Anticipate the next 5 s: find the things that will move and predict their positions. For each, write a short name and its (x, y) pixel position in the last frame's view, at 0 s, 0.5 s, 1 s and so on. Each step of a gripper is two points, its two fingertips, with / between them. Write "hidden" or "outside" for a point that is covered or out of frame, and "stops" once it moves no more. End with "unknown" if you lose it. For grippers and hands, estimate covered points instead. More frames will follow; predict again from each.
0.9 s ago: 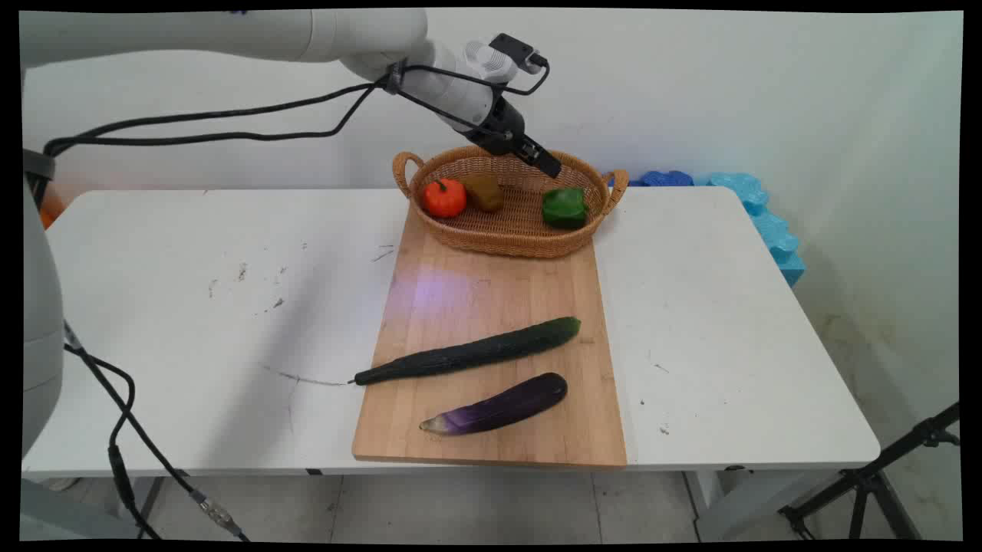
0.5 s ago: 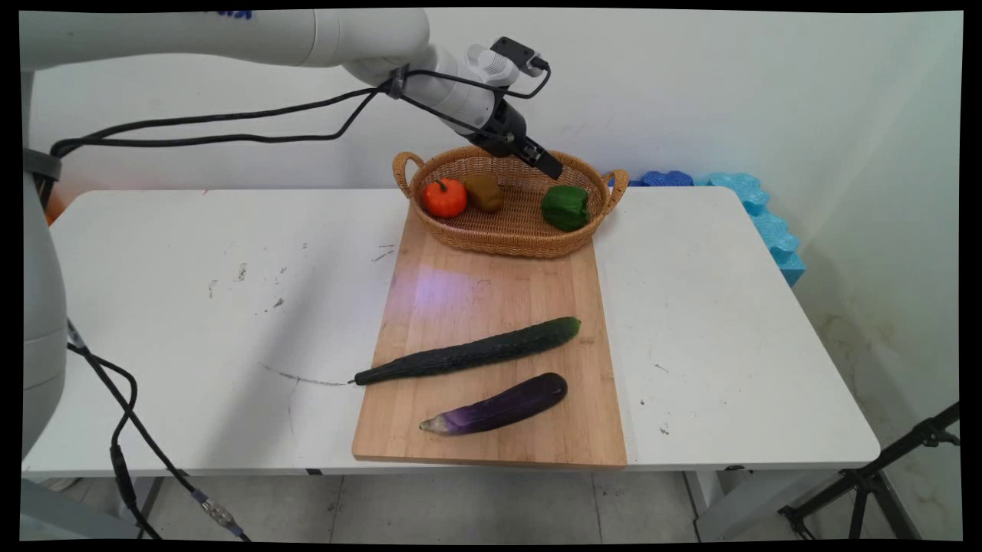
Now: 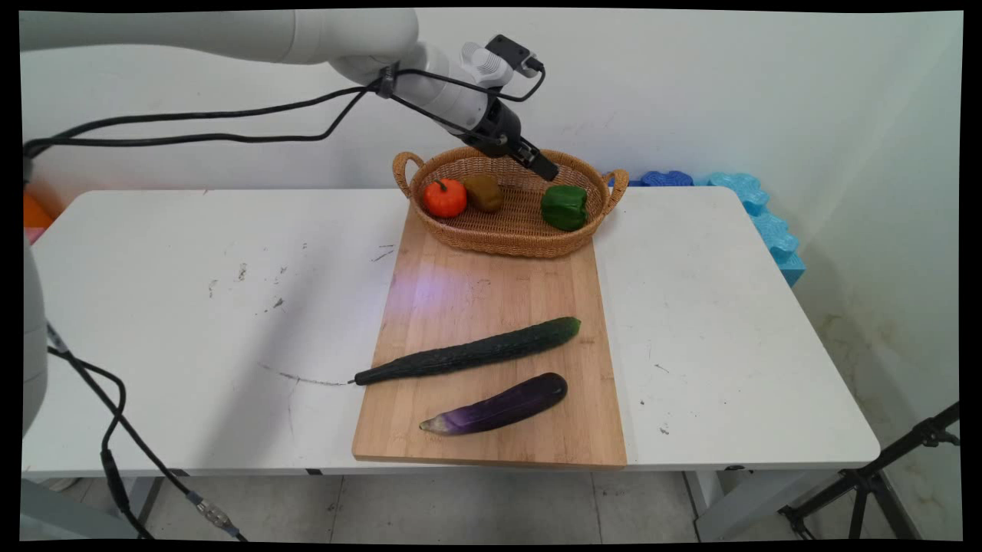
long dark green cucumber: (473, 353) (473, 353) (473, 353) (473, 353) (473, 353) (473, 353) (473, 353) (473, 353) (473, 351) (475, 346) (485, 319)
black robot gripper: (549, 181)/(555, 172) (539, 187)/(548, 177) (524, 215)/(536, 207) (508, 260)/(524, 252) (489, 312)/(509, 304) (478, 342)/(499, 334) (473, 360)/(494, 351) (470, 375)/(493, 366) (468, 371)/(490, 363) (469, 364)/(490, 356) (479, 336)/(500, 329)

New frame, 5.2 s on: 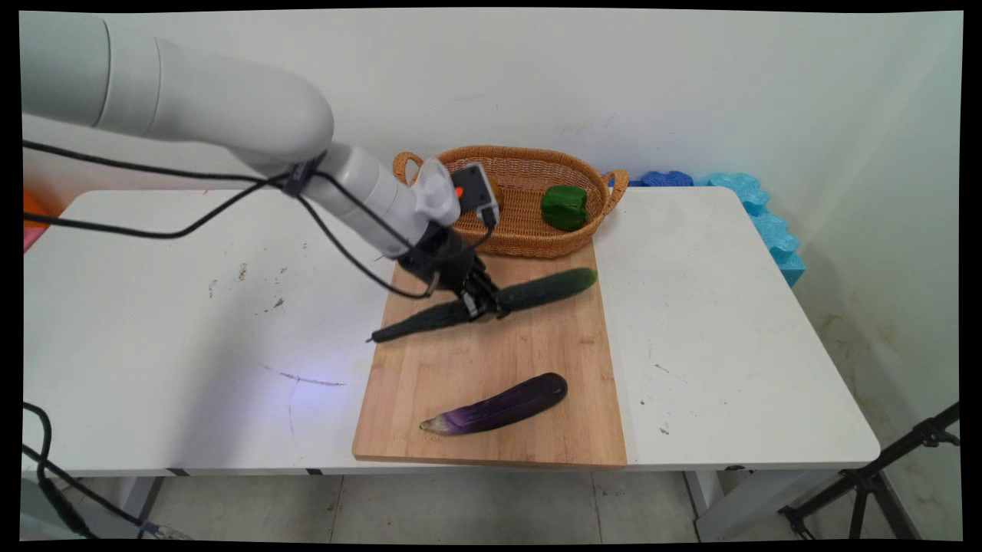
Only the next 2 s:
long dark green cucumber: (489, 304) (500, 237) (498, 216) (496, 199) (494, 186)
black robot gripper: (483, 320)/(505, 313) (495, 253)/(515, 244) (495, 228)/(514, 219) (494, 206)/(512, 197) (494, 190)/(511, 181)

